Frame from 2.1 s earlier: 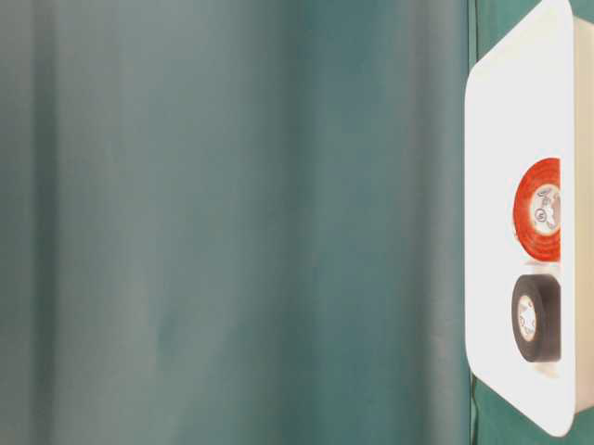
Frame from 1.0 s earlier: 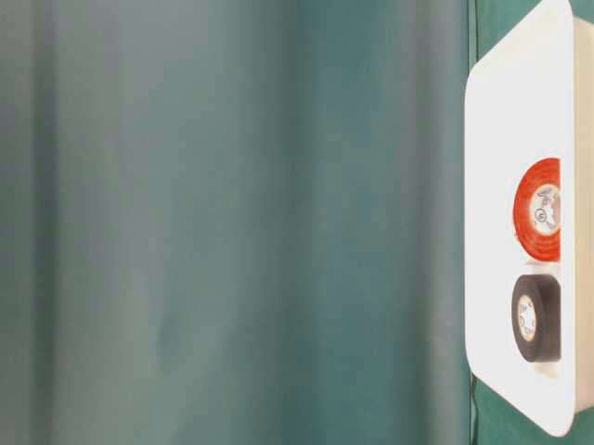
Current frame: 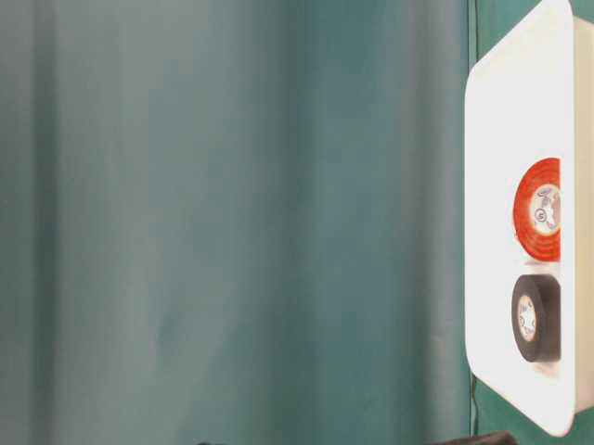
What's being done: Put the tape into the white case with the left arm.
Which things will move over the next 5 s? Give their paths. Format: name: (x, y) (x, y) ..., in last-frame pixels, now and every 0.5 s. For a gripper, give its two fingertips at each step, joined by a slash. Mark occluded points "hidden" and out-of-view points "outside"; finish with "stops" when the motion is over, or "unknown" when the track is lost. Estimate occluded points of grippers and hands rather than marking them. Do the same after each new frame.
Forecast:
blue tape roll: hidden hidden hidden hidden hidden (587, 443) (564, 441) (497, 387) (475, 331) (490, 316) (539, 321)
robot's left gripper: (499, 437)/outside (581, 433)/outside outside outside outside outside outside (496, 392)/(509, 404) (478, 326)/(491, 331) (491, 311)/(504, 316) (486, 314)/(525, 328)

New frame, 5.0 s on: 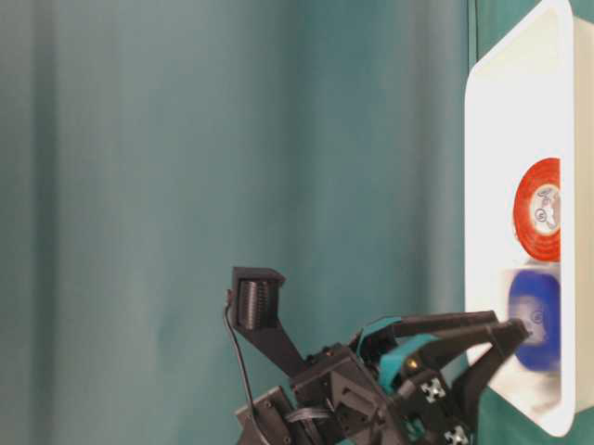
robot's left gripper: (487, 313)/(520, 325) (482, 314)/(535, 332) (440, 362)/(487, 389) outside outside outside outside outside outside outside (511, 348)/(581, 412)

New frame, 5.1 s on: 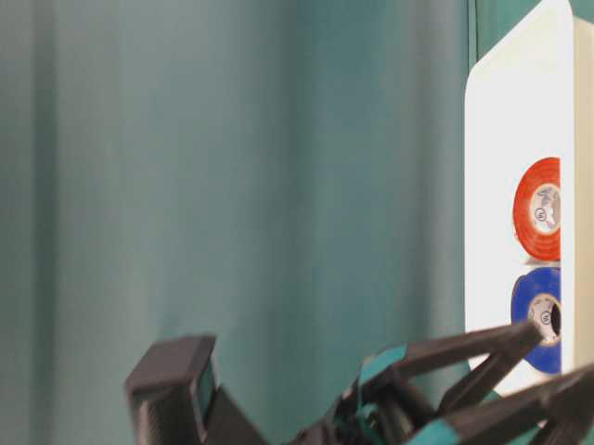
yellow tape roll: hidden hidden hidden hidden hidden (560, 327) (542, 293) (500, 209) (472, 163) (480, 130) (538, 124)
robot's left gripper: (522, 325)/outside outside outside outside outside (587, 324)/outside (545, 304)/(566, 316) (503, 193)/(518, 193) (472, 156)/(485, 152) (468, 117)/(480, 111) (459, 128)/(502, 110)

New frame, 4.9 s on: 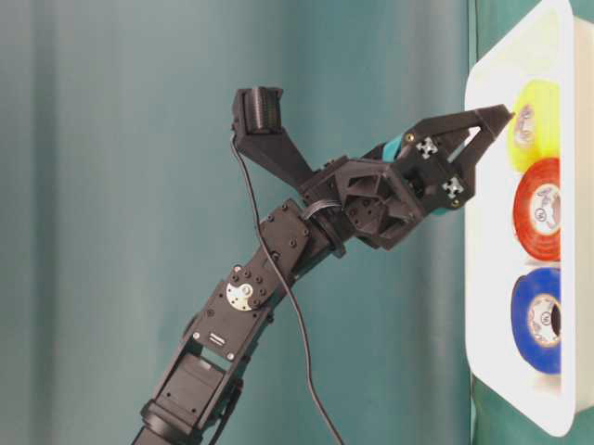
robot's left gripper: (457, 127)/(500, 108) (448, 169)/(489, 157) (429, 283)/(469, 293) (436, 388)/(480, 427) outside outside outside outside outside (526, 319)/outside (558, 169)/outside

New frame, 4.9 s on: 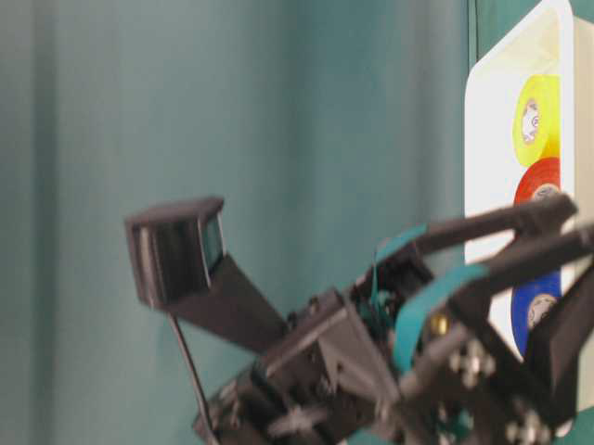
teal tape roll: hidden hidden hidden hidden hidden hidden (561, 53) (530, 73) (514, 87) (509, 94) (523, 91)
robot's left gripper: (556, 193)/outside (583, 52)/outside outside outside outside outside (570, 19)/(592, 8) (521, 57)/(538, 50) (506, 76)/(520, 69) (501, 83)/(516, 74) (492, 96)/(539, 70)

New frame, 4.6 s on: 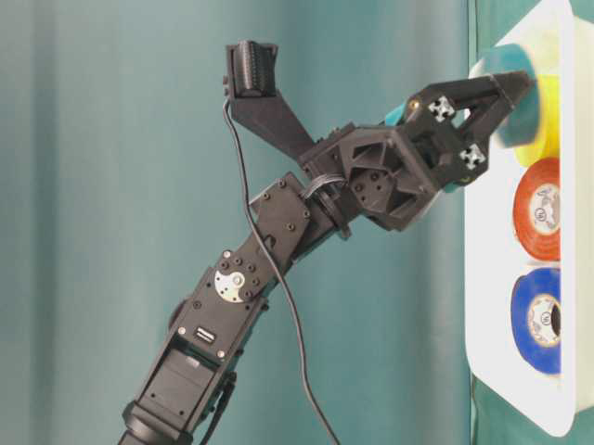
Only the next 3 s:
teal tape roll: (509, 95) (526, 90) (543, 85) stops
robot's left gripper: (495, 86)/(521, 71) (491, 99)/(537, 74) (442, 176)/(481, 167) (407, 275)/(442, 291) (391, 360)/(424, 396) (391, 437)/outside outside

